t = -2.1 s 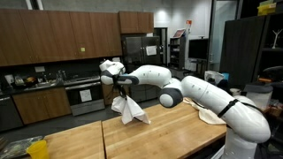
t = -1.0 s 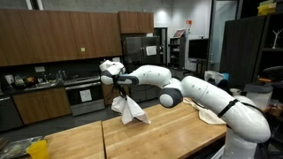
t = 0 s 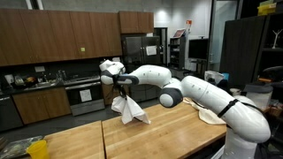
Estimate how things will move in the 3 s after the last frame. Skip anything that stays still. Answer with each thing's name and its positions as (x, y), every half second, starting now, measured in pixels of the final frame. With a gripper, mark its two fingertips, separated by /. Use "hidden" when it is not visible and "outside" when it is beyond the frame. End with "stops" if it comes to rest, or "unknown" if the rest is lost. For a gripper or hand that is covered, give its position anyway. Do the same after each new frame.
white cloth: (130, 110) (130, 110) (130, 110) (130, 118) (131, 124) stops
gripper: (127, 99)/(128, 99) (127, 99)/(128, 99) (127, 99)/(128, 99) (127, 98)/(128, 99) (126, 98)/(126, 101) (127, 97)/(127, 101) (130, 84)/(128, 91)

